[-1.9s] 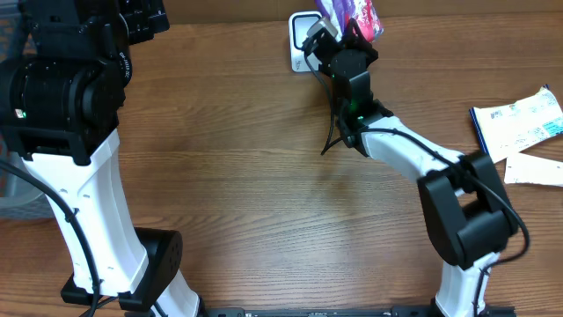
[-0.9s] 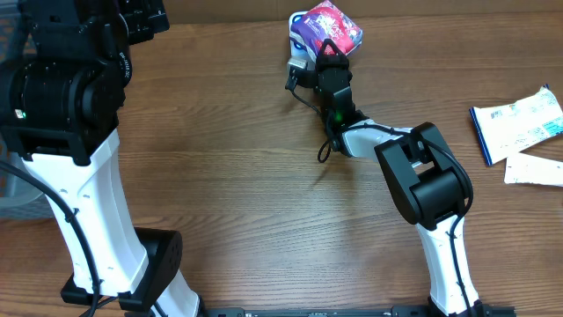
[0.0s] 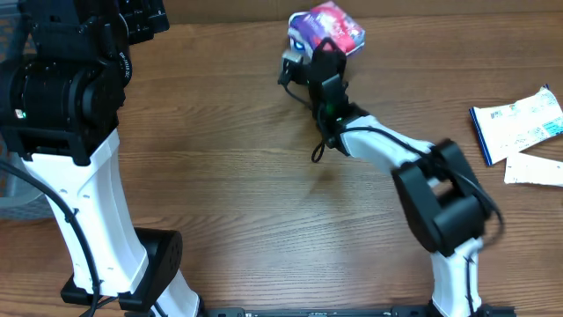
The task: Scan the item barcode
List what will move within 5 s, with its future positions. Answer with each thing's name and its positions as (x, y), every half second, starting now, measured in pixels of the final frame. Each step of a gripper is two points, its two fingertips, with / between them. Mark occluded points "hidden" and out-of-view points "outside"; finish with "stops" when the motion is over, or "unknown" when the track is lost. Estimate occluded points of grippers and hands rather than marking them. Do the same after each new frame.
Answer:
purple and pink soft pack: (326, 30) (400, 37) (451, 84) (502, 131) (490, 129) stops
robot's left gripper: (57, 4)/outside (57, 4)/outside (57, 4)/outside (57, 4)/outside outside outside outside/(27, 129) outside/(44, 274) (0, 291)/(80, 274) outside/(66, 282) (22, 282)/(116, 274)
robot's right gripper: (331, 46)/(333, 39) (459, 75)/(470, 74) (517, 114)/(527, 124) (542, 82)/outside outside outside (503, 120)/outside (465, 206)/(537, 168) (423, 218)/(479, 175) (458, 273)/(549, 213) outside/(508, 257)

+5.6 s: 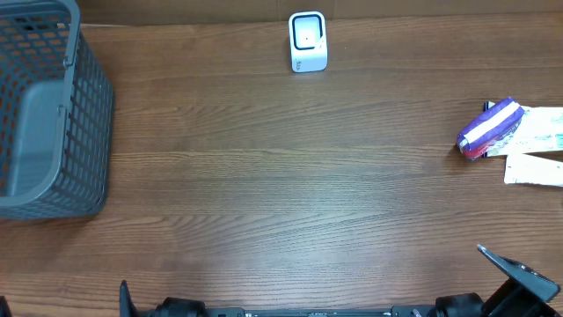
robot's left gripper: (1, 291)/(110, 279) (10, 281)/(113, 267) (19, 276)/(118, 264) (27, 273)/(123, 262) (42, 267)/(133, 260) (48, 266)/(136, 260) (52, 265)/(139, 261) (66, 263)/(147, 263) (108, 241)/(179, 253) (161, 180)/(214, 188) (160, 185)/(209, 189)
robot's right gripper: (421, 308)/(482, 247) (416, 261)/(478, 209) (400, 178)/(452, 154) (399, 176)/(448, 160) (392, 194)/(436, 180) (395, 193)/(440, 179) (398, 188)/(445, 173) stops

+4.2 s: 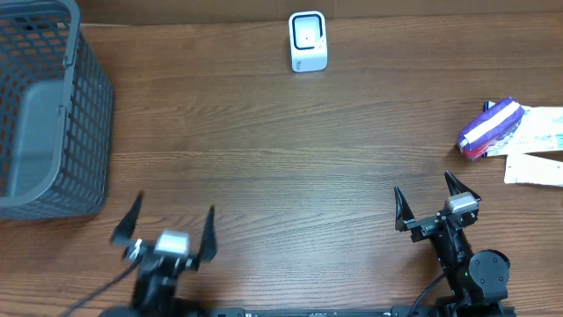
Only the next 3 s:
robot's left gripper: (144, 190)/(205, 201) (158, 181)/(210, 186) (156, 186)/(205, 188) stops

